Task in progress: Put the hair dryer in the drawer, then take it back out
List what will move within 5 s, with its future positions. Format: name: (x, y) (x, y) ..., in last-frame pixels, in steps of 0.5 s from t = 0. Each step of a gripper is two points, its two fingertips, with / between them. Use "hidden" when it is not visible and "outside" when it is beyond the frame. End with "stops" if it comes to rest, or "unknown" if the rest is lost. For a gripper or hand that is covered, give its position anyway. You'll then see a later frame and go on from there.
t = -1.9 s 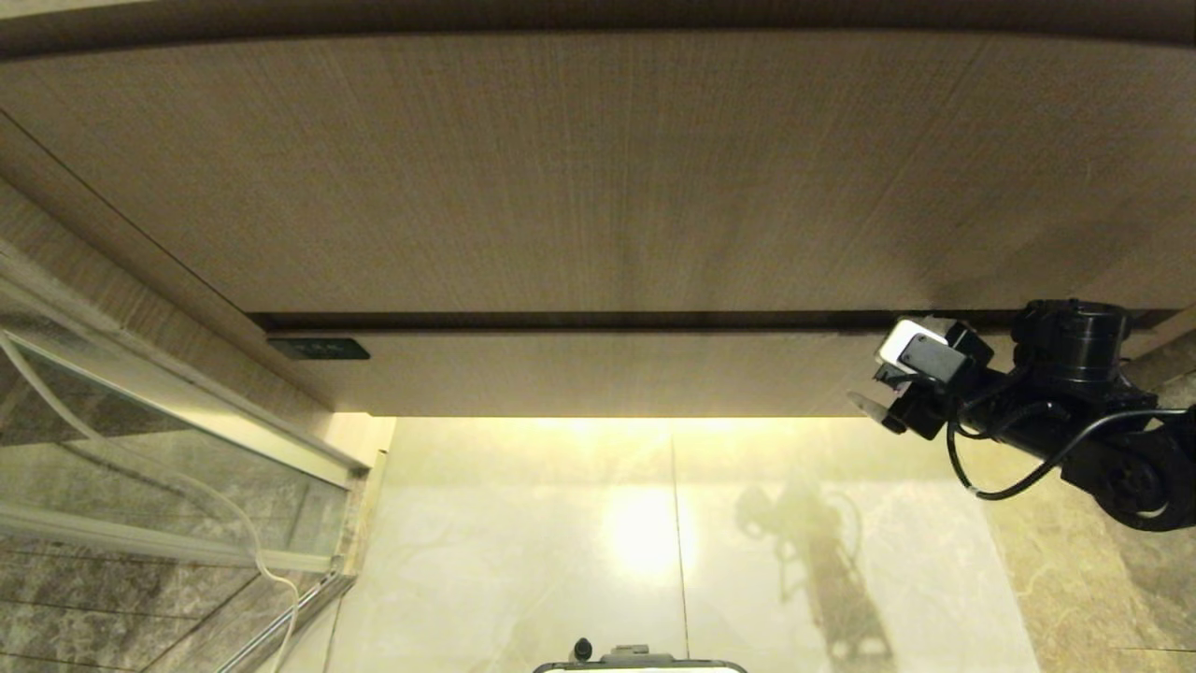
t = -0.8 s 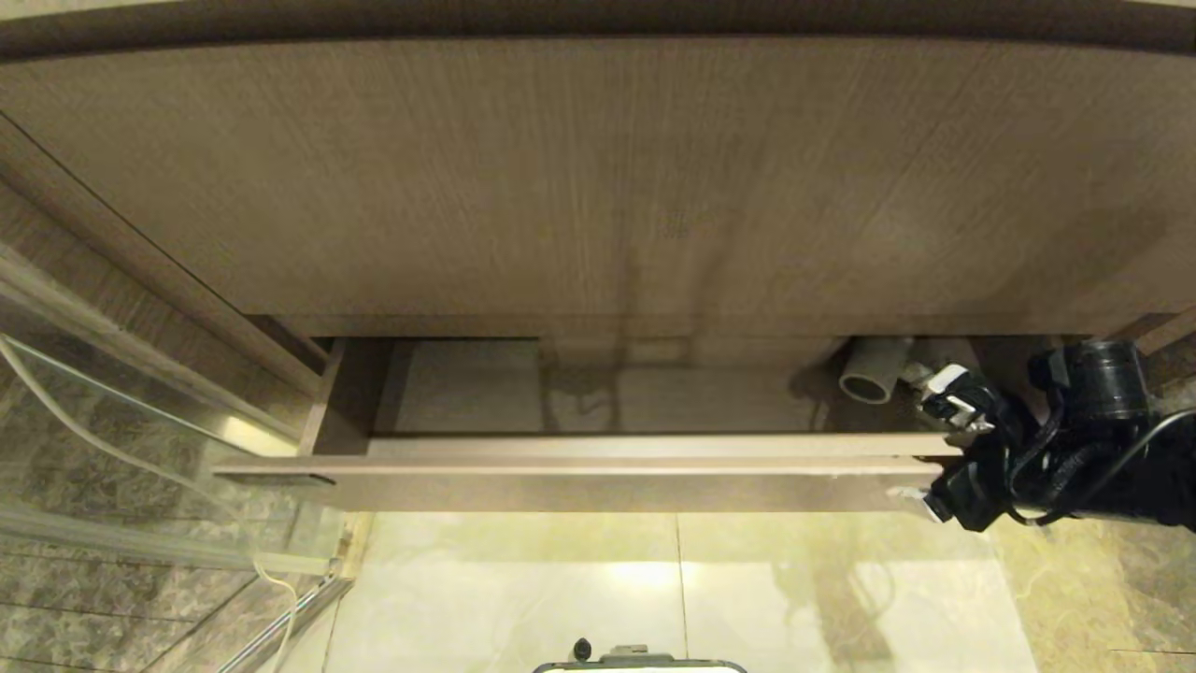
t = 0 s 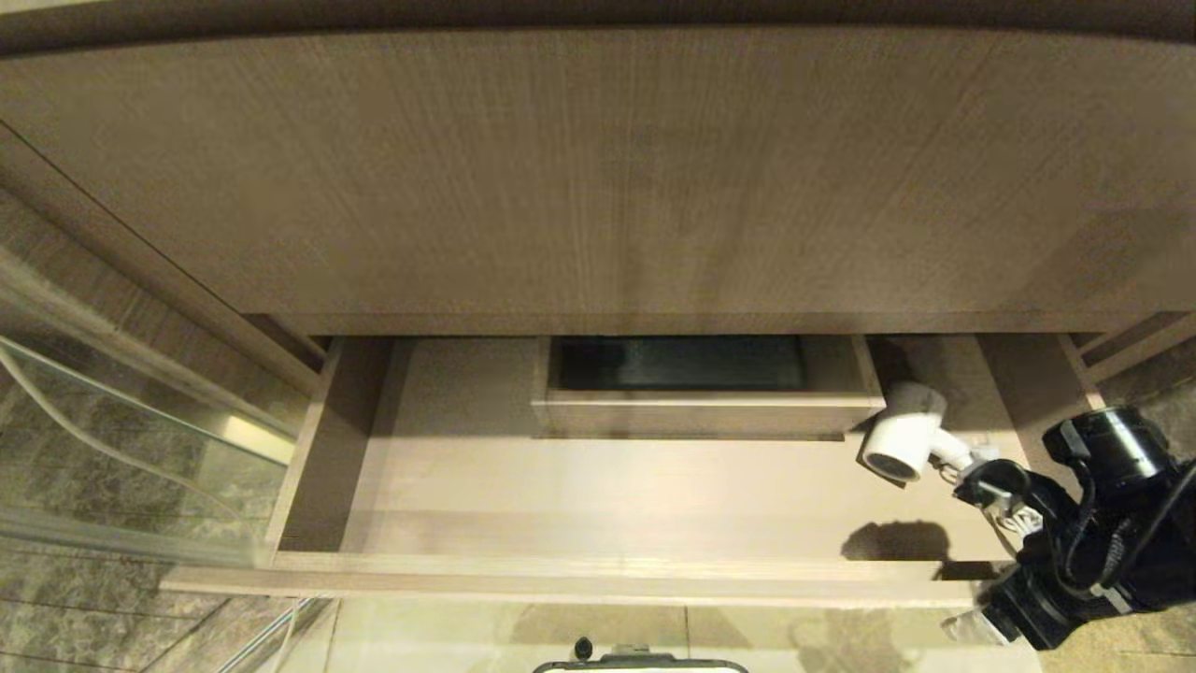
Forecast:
wide wooden drawer: (701, 436) (701, 434) (700, 432) (699, 412) (699, 412) (701, 432) (704, 470) (706, 481) stops
white hair dryer with cord: (946, 454) (949, 451) (946, 448) (941, 428) (942, 429) (949, 449) (959, 483) (963, 495) stops
robot's right gripper: (957, 642)/(1021, 592) (963, 636)/(1030, 586) (963, 594)/(1033, 545) (971, 557)/(1043, 502) (982, 534)/(1059, 477) (1038, 516)/(1079, 493) (1083, 481)/(1086, 480) (1068, 488)/(1071, 487) (1023, 479)/(1028, 478) (972, 501)/(1017, 488) (958, 538)/(995, 497)

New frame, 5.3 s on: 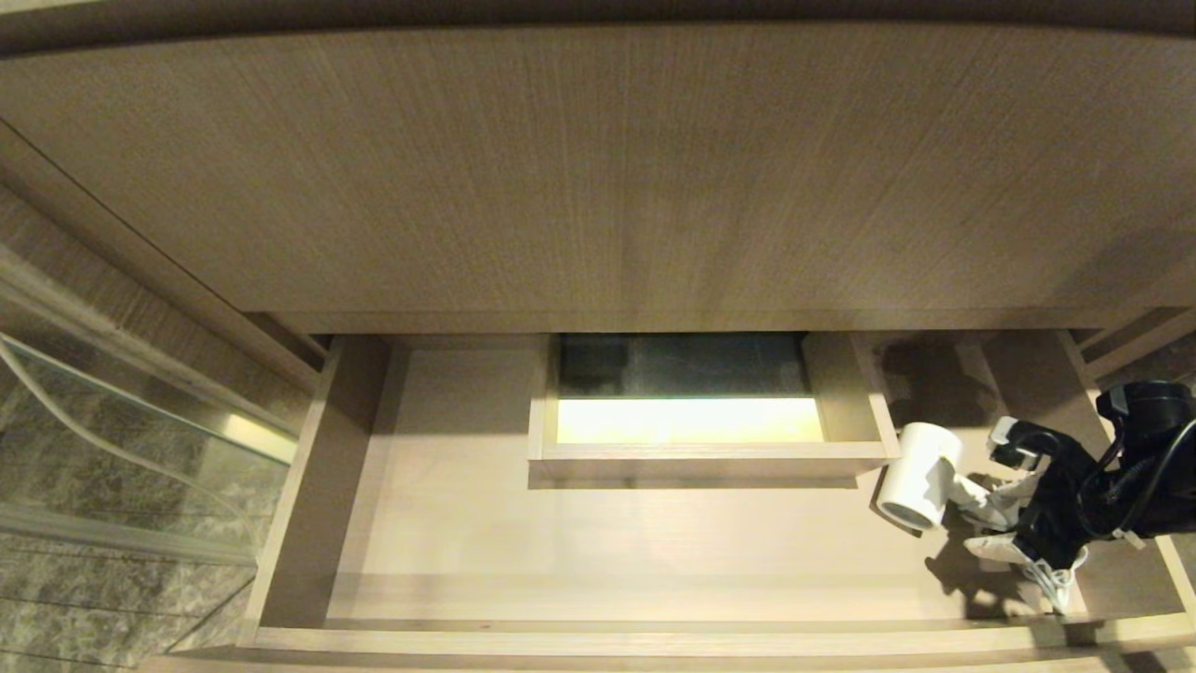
robot's right gripper: (968, 548)/(997, 494) (967, 546)/(992, 486) (957, 541)/(980, 484) (951, 546)/(974, 489) (969, 507)/(984, 479) (1009, 485)/(1010, 483) (1025, 486)/(1030, 478) (1009, 508)/(1032, 469) (990, 514)/(1014, 461) (981, 529)/(990, 463) (954, 527)/(961, 462)

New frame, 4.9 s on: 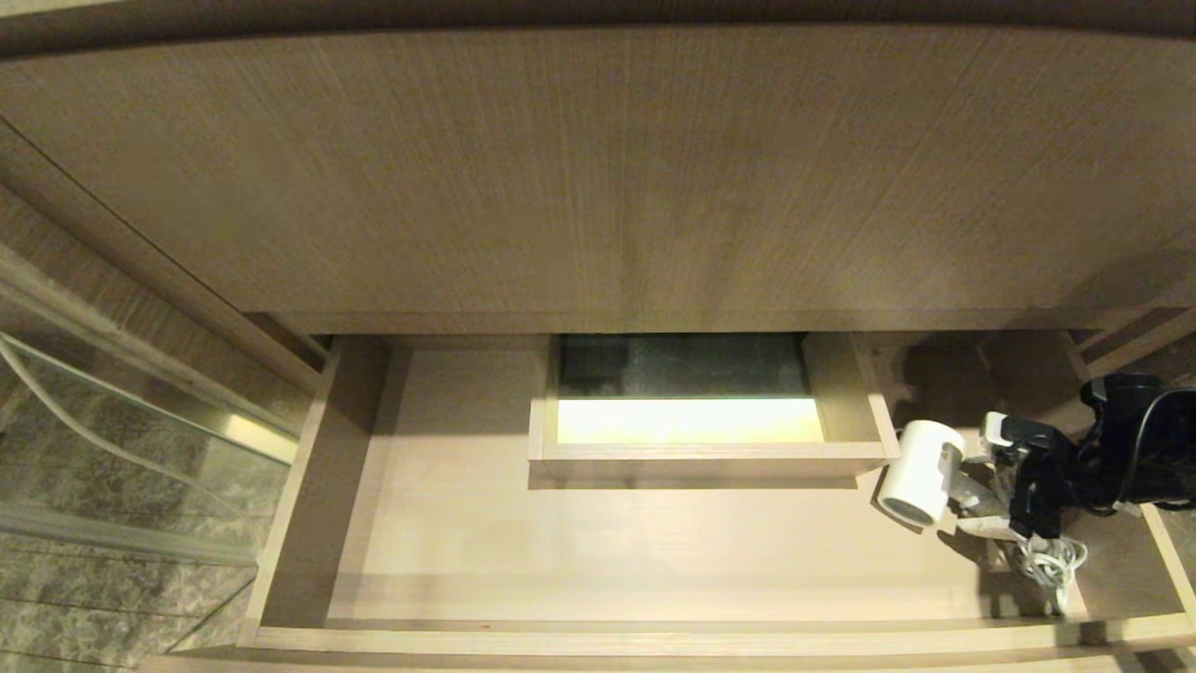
white hair dryer with cord: (964, 497) (959, 490) (957, 488) (957, 488) (957, 488) (957, 488) (956, 486) (955, 481) (968, 466) (997, 455) (1032, 447)
robot's right gripper: (959, 527)/(967, 462) (941, 509)/(948, 444) (949, 506)/(959, 442) (963, 509)/(977, 447) (961, 507)/(974, 444) (952, 507)/(964, 445) (948, 506)/(961, 446) (942, 500)/(957, 442) (945, 480)/(955, 448) (970, 458)/(978, 433) (1019, 454)/(1030, 428)

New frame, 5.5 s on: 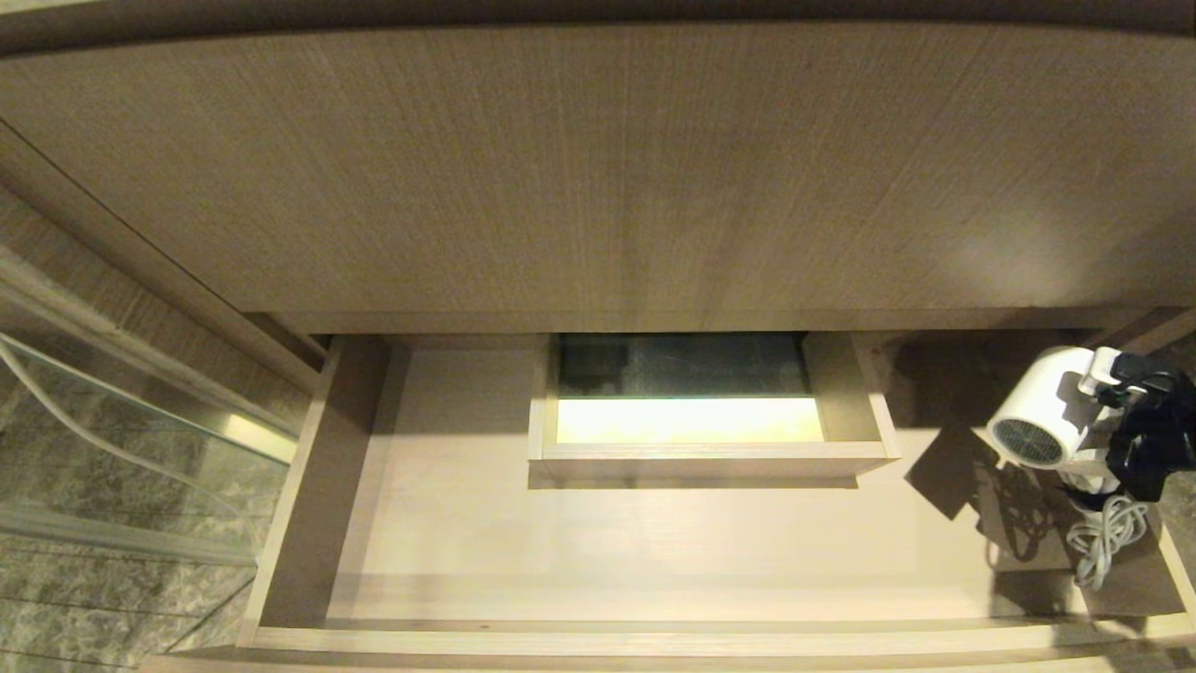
white hair dryer with cord: (1069, 437) (1098, 438) (1126, 439) (1153, 434) (1175, 419) (1193, 408) (1194, 408) (1194, 414) stops
robot's right gripper: (1040, 459)/(1052, 430) (1059, 467)/(1071, 435) (1085, 465)/(1103, 433) (1114, 454)/(1139, 420) (1163, 428)/(1194, 391) (1187, 424)/outside outside outside outside stops

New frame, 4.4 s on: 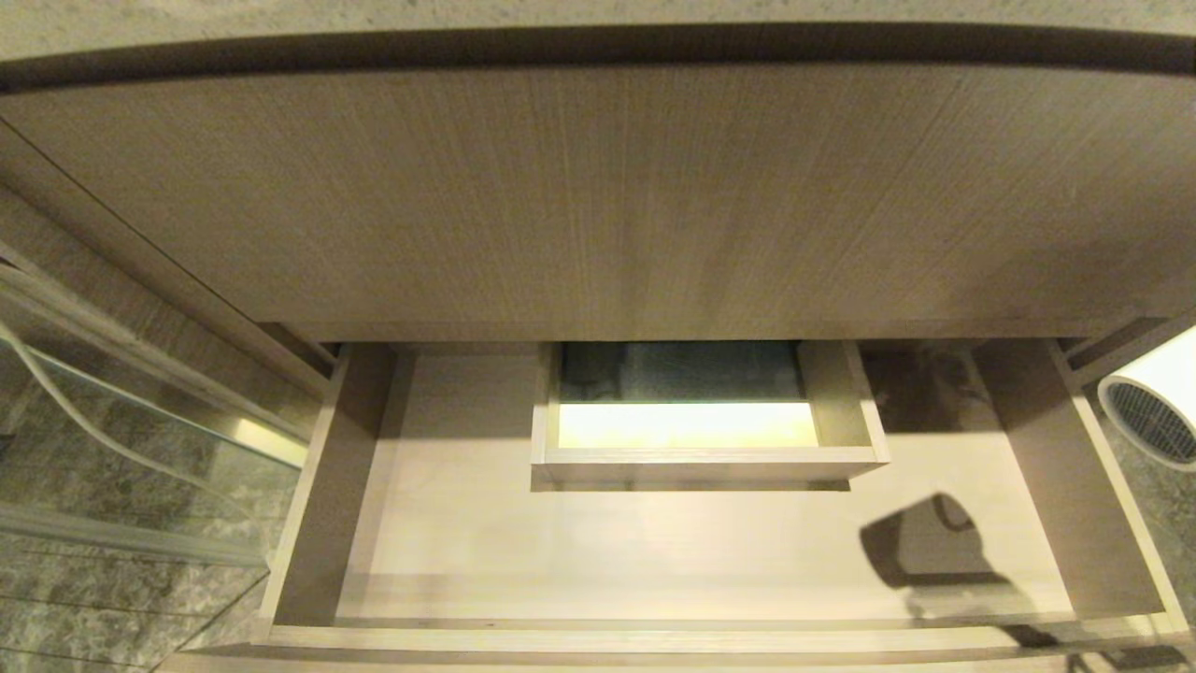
wide wooden drawer: (705, 488) (700, 499) (695, 510) (689, 518) (686, 523) (684, 525) (686, 537) (686, 554) (686, 561) (690, 601) (692, 615)

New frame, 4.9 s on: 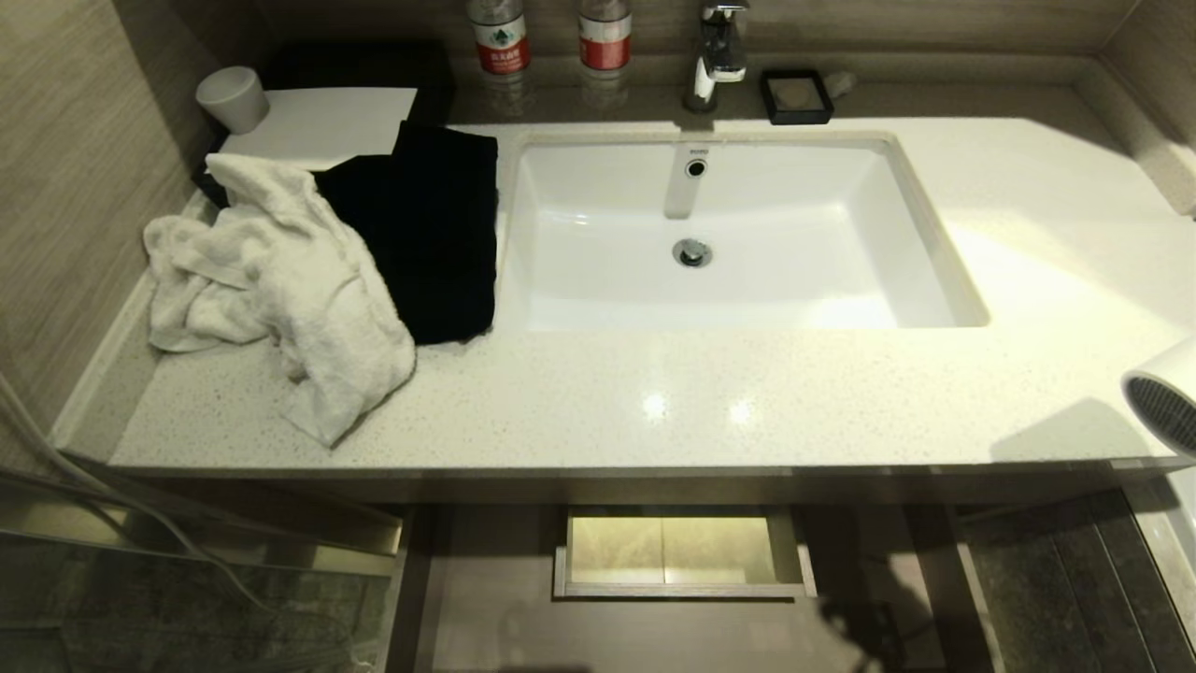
wide wooden drawer: (691, 613) (692, 625) (693, 636) (693, 636) (693, 636) (693, 636) (693, 636) (693, 636) (693, 623) (689, 575) (683, 528)
white hair dryer with cord: (1194, 406) (1194, 361) (1193, 321) (1181, 315) (1173, 313) (1169, 317) (1168, 316) (1168, 316) (1165, 300) (1128, 250) (1093, 202)
robot's right gripper: outside outside outside (1191, 339)/outside (1155, 333)/(1187, 308) (1144, 349)/outside (1193, 319)/outside outside outside outside outside

